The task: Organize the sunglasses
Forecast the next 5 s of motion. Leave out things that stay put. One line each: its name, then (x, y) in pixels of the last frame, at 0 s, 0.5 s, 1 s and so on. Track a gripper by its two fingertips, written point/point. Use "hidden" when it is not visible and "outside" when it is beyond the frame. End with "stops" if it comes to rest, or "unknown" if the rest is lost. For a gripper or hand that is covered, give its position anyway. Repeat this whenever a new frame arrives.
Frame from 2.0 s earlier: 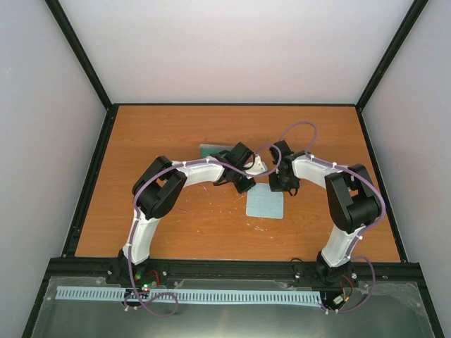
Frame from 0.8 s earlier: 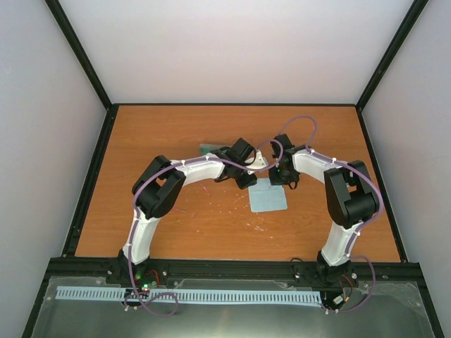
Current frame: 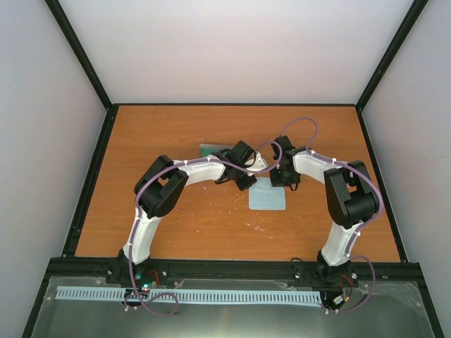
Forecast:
robot's left gripper: (253, 182)/(253, 182) (255, 177)/(255, 177) (254, 176)/(254, 176) (252, 184)/(252, 184) (252, 186)/(252, 186) (251, 191)/(251, 191) (251, 198)/(251, 199) (249, 201)/(249, 202) (248, 205)/(249, 206) (245, 203)/(247, 209) (235, 184)/(242, 194)
robot's right gripper: (280, 183)/(280, 183) (281, 178)/(281, 178) (283, 181)/(283, 181) (281, 188)/(281, 188) (280, 195)/(280, 195) (277, 199)/(281, 198) (275, 199)/(281, 198) (274, 198)/(283, 198) (271, 188)/(283, 189) (269, 190)/(284, 192) (275, 195)/(291, 196)

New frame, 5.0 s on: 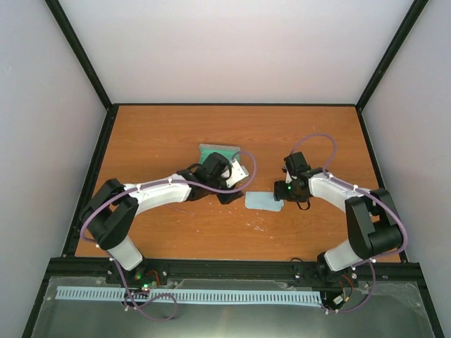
light blue cleaning cloth: (264, 201) (264, 201) (264, 201) (264, 201) (264, 201) (264, 201) (261, 198) (253, 190) (238, 181) (227, 170) (224, 167)
robot's left gripper: (236, 184)/(242, 194) (230, 180)/(237, 190) (233, 182)/(239, 191) (241, 183)/(247, 192) (247, 194)/(252, 201) (248, 195)/(250, 198) (247, 193)/(247, 193) (238, 183)/(238, 183) (223, 177)/(223, 177) (211, 167)/(211, 168) (205, 159)/(205, 159)
robot's right gripper: (275, 195)/(291, 196) (272, 194)/(285, 193) (276, 196)/(278, 195) (276, 196)/(277, 196) (276, 197)/(277, 197) (276, 197)/(277, 197) (276, 197)/(276, 197) (265, 184)/(265, 184) (248, 173)/(248, 173) (237, 160)/(237, 160) (234, 161)/(234, 161)

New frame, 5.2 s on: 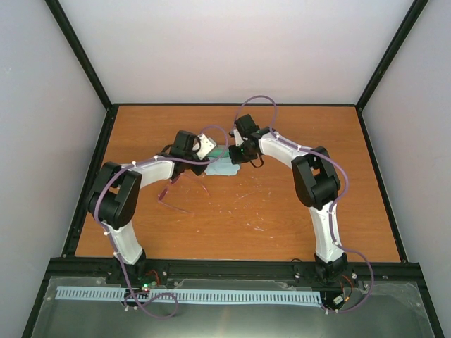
pink sunglasses: (179, 192) (179, 192) (179, 192) (179, 192) (179, 192) (179, 192) (179, 192) (179, 192) (179, 192) (187, 180) (203, 159)
robot's left gripper: (206, 158)/(206, 158) (207, 154)/(207, 154) (205, 154)/(205, 154) (205, 154)/(205, 154) (204, 154)/(206, 156) (197, 152)/(207, 161) (175, 154)/(190, 166) (151, 179)/(167, 193) (152, 190)/(162, 198) (156, 195)/(159, 197) (166, 187)/(167, 188)
robot's right gripper: (233, 160)/(233, 160) (231, 158)/(231, 158) (231, 156)/(231, 156) (231, 153)/(231, 153) (228, 153)/(235, 153) (233, 155)/(246, 153) (240, 149)/(256, 146) (240, 158)/(257, 156) (242, 158)/(258, 156) (242, 159)/(258, 157) (245, 153)/(261, 151)

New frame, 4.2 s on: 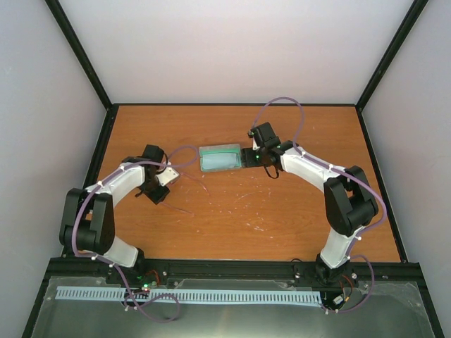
pink sunglasses: (179, 192) (194, 171) (210, 150) (220, 130) (227, 127) (228, 125) (228, 125) (230, 125) (231, 128) (234, 130) (235, 133)
robot's left gripper: (153, 192)/(161, 199) (159, 195)/(160, 196) (180, 167)/(180, 167) (210, 143)/(210, 143) (219, 143)/(219, 143) (220, 141)/(220, 141) (221, 141)/(221, 141) (222, 142)/(222, 142) (221, 140)/(222, 142) (201, 139)/(204, 140) (218, 148)/(219, 150)
robot's right gripper: (242, 159)/(258, 157) (242, 158)/(258, 157) (259, 136)/(274, 137) (258, 134)/(260, 136) (239, 130)/(236, 131) (230, 128)/(228, 126) (223, 128)/(221, 128) (222, 124)/(222, 124) (223, 127)/(223, 127) (231, 128)/(231, 128) (233, 137)/(234, 137)

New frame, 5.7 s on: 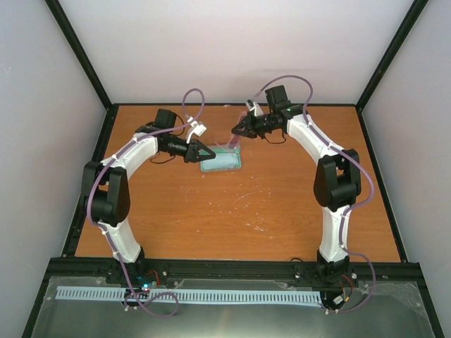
light blue cleaning cloth: (221, 161) (221, 161) (221, 161) (221, 161) (221, 161) (221, 161) (221, 161) (221, 161) (221, 161) (227, 163) (230, 161)
pink sunglasses: (234, 130) (228, 133) (230, 147) (231, 152) (228, 152) (226, 146) (232, 145) (241, 150) (244, 154) (243, 156) (235, 154)
robot's left gripper: (214, 155)/(215, 156) (216, 148)/(217, 149) (217, 144)/(218, 145) (208, 107)/(209, 108) (226, 129)/(226, 130) (226, 138)/(226, 139) (216, 131)/(220, 135) (205, 124)/(207, 124) (202, 149)/(204, 150) (211, 160)/(213, 160) (212, 161)/(214, 161)
robot's right gripper: (233, 132)/(233, 132) (224, 133)/(225, 133) (225, 147)/(225, 147) (226, 156)/(226, 157) (222, 150)/(222, 150) (221, 145)/(221, 145) (231, 147)/(231, 147) (240, 150)/(240, 151) (242, 153)/(242, 153) (240, 156)/(241, 157) (232, 152)/(233, 152)

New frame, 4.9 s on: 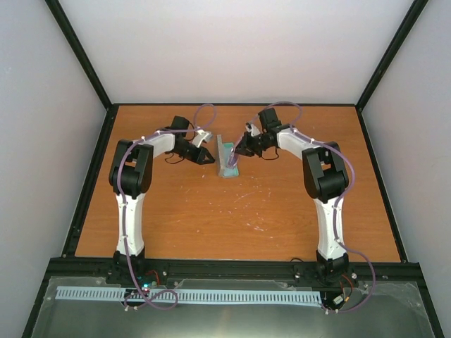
pink sunglasses: (235, 153) (235, 158) (233, 162) (231, 164) (232, 163) (230, 165) (230, 165) (230, 165) (232, 166) (233, 166) hidden
robot's left gripper: (212, 161)/(214, 161) (212, 160)/(214, 161) (212, 160)/(214, 161) (212, 160)/(214, 161) (212, 160)/(214, 160) (213, 160)/(214, 161) (212, 155)/(214, 156) (214, 153)/(215, 153) (221, 152)/(222, 153) (226, 155)/(228, 156) (235, 162)/(237, 163)
robot's right gripper: (234, 151)/(234, 152) (233, 158)/(233, 158) (226, 164)/(227, 164) (227, 164)/(230, 165) (230, 163)/(233, 164) (231, 167)/(233, 168) (240, 157)/(243, 158) (246, 166)/(246, 166) (241, 168)/(241, 168) stops

